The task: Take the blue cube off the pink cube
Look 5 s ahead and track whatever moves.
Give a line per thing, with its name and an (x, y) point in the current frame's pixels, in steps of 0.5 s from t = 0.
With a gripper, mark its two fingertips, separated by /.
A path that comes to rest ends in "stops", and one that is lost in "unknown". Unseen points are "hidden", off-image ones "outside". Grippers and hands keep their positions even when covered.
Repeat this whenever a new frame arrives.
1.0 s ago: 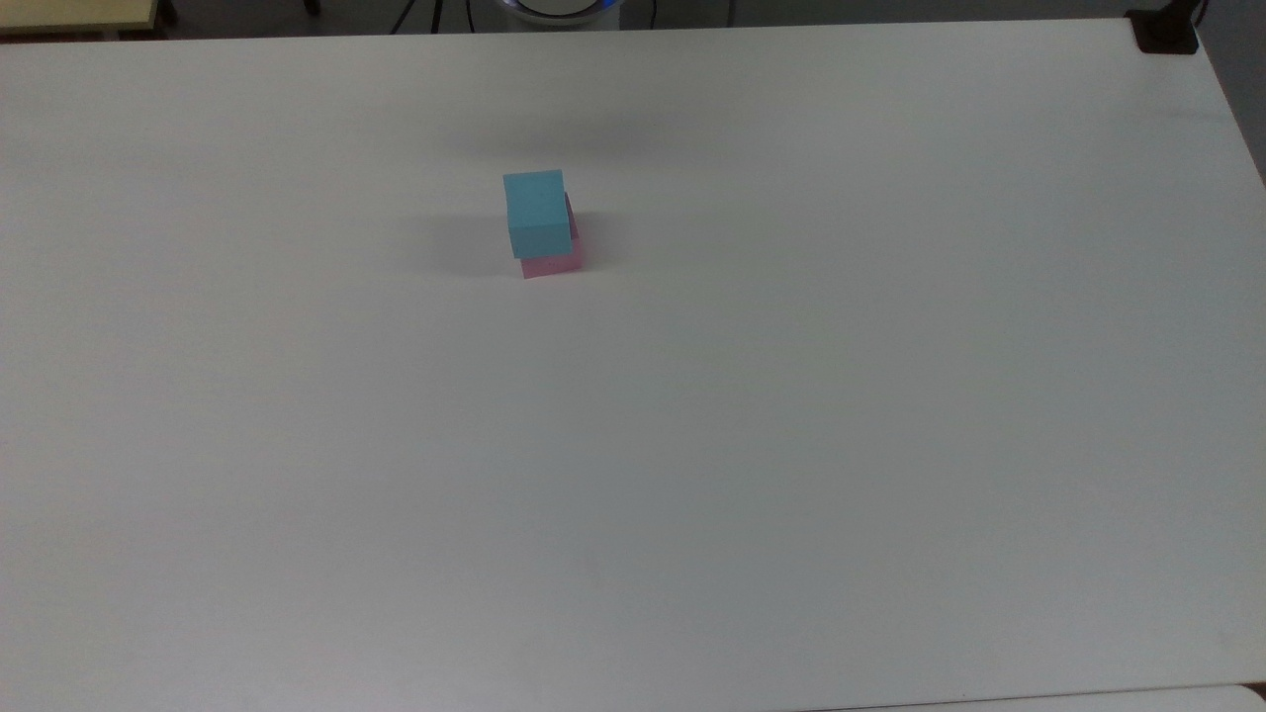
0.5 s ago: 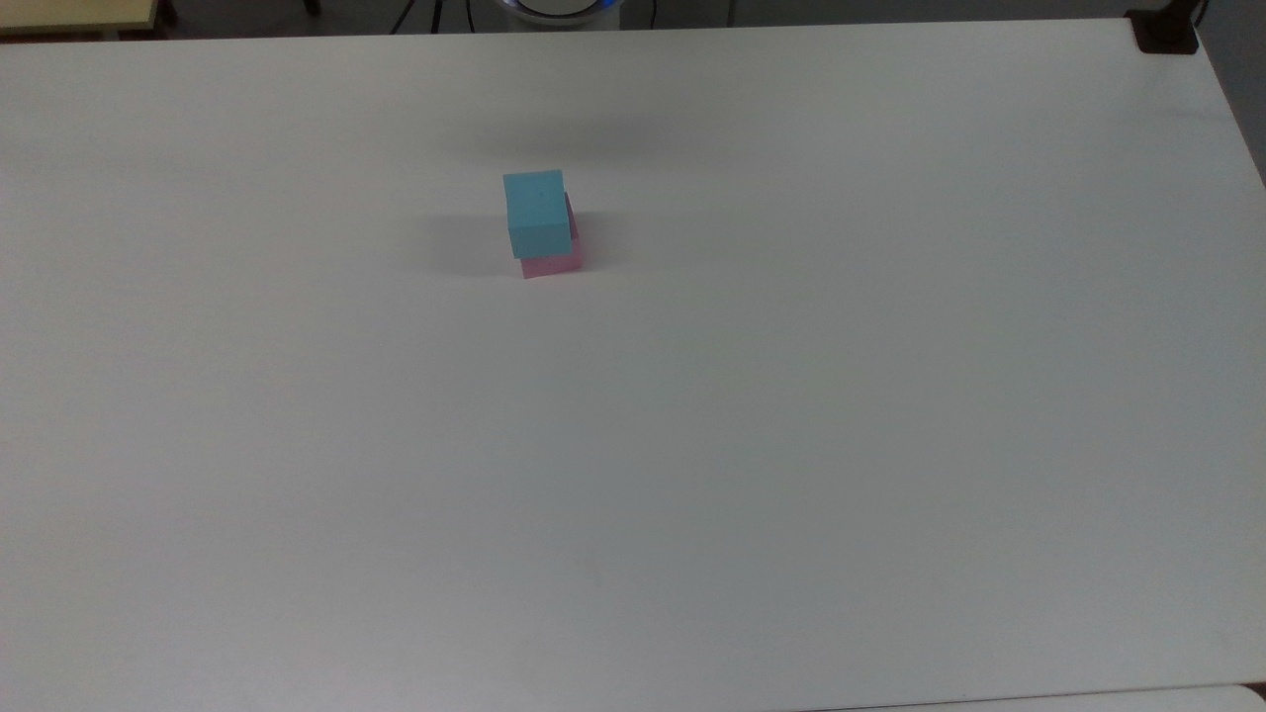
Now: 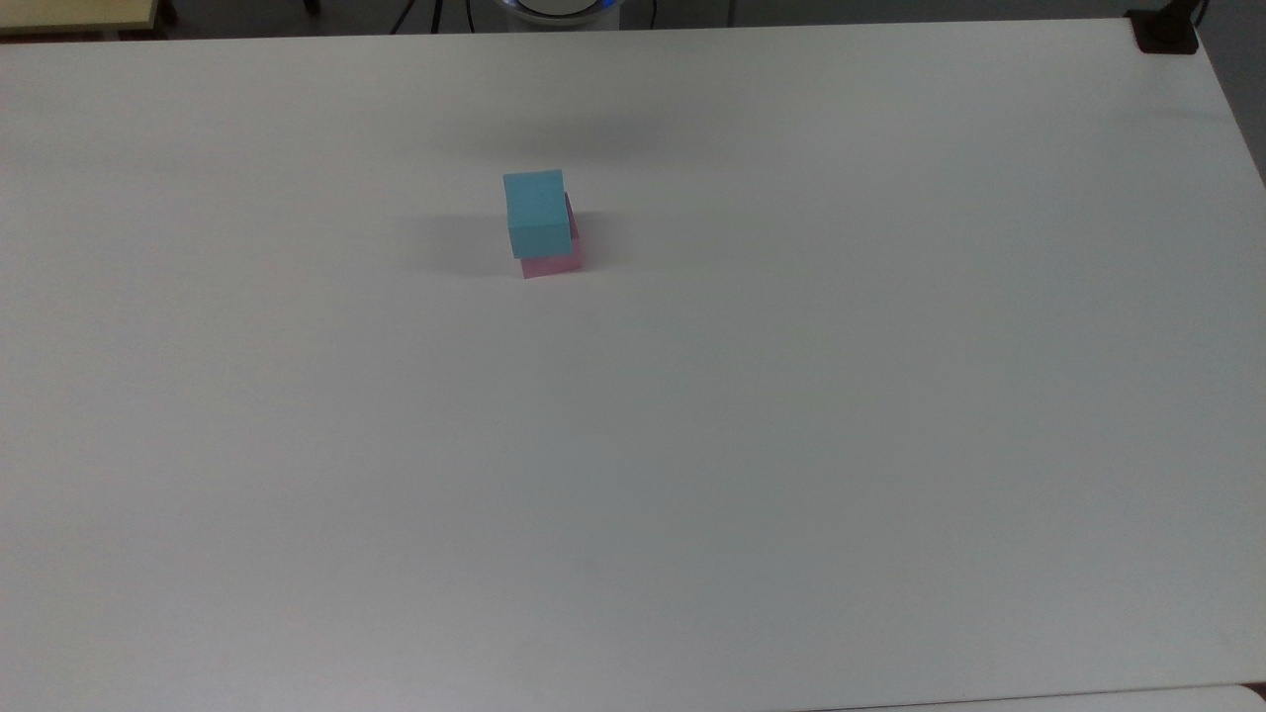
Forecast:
blue cube: (538, 214) (538, 214) (538, 214) (538, 214) (538, 214) (538, 214) (540, 217) (628, 248) (670, 288) (671, 299) (671, 299)
gripper: outside outside (373, 36)/(479, 22) (436, 130)/(530, 119) (500, 184)/(589, 177) (491, 201)/(573, 198) (510, 215)/(566, 213) (592, 237)/(648, 233) (647, 287)/(701, 283) (635, 287)/(721, 285) (547, 149)/(651, 160)

